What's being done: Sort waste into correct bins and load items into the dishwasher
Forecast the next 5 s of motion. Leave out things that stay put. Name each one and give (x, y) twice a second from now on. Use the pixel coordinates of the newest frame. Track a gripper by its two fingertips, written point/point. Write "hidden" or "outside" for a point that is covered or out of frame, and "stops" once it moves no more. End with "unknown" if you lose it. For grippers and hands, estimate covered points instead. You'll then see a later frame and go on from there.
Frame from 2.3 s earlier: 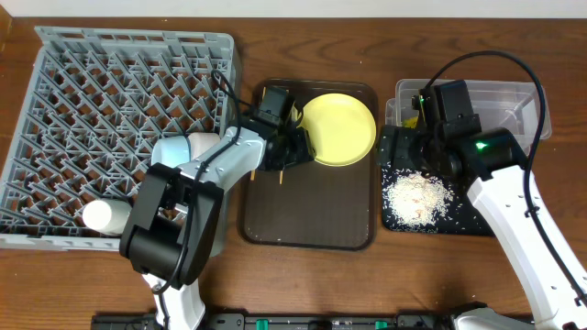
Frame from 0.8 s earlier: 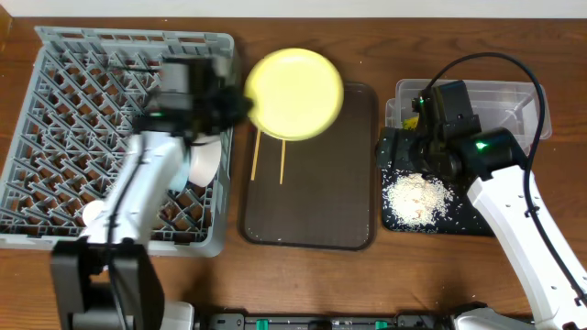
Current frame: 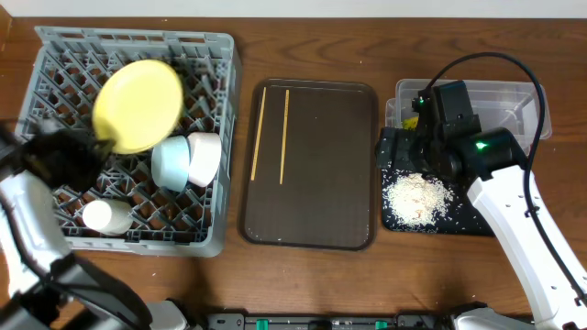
yellow plate: (138, 106) (123, 112) (109, 119) (94, 125) (103, 128) (111, 131) (119, 135) stops
wooden chopstick: (284, 137) (284, 137) (284, 137) (284, 137) (284, 137) (284, 137) (284, 137) (284, 137) (285, 138) (271, 135) (228, 134)
left gripper: (113, 144)/(109, 148) (105, 146)/(100, 148) (97, 148)/(90, 147) (89, 149)/(81, 146) (111, 145)/(100, 144) (132, 141)/(119, 141) (154, 137)/(138, 139) (271, 134)/(249, 129) (291, 144)/(276, 140) (274, 145)/(265, 142) (231, 143)/(222, 141)

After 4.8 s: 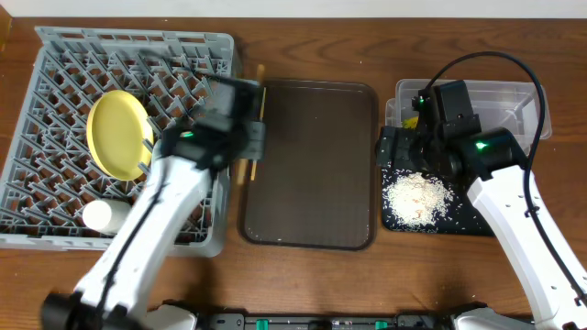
wooden chopstick: (250, 125) (195, 148) (150, 166) stops
wooden chopstick: (259, 134) (259, 134) (259, 134) (259, 134) (259, 134) (260, 134) (267, 142) (227, 135) hidden (150, 155) (150, 155)
left gripper: (252, 140)/(244, 138) (199, 147)/(188, 146) (165, 151)/(151, 151) (208, 145)/(193, 143) (251, 139)/(234, 136) (269, 139)/(254, 136) (274, 144)/(262, 142) (231, 147)/(221, 145) (172, 147)/(161, 146) (219, 147)/(190, 141) (256, 156)/(216, 143)

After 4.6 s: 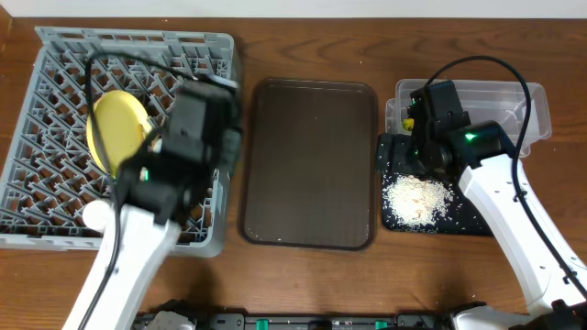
left gripper: (233, 147)/(200, 139) (261, 159)/(221, 144) (232, 117)/(174, 114) (211, 150)/(155, 153) (211, 177)/(160, 180) (218, 183)/(167, 186) stops
right gripper: (382, 153)/(430, 157) (382, 153)/(430, 157) (382, 153)/(430, 157) (382, 153)/(430, 157) (382, 153)/(430, 157) (382, 153)/(430, 157) (383, 155)/(431, 157) (384, 158)/(432, 158) (437, 164)/(492, 159) (441, 175)/(499, 171) (434, 185)/(492, 183)

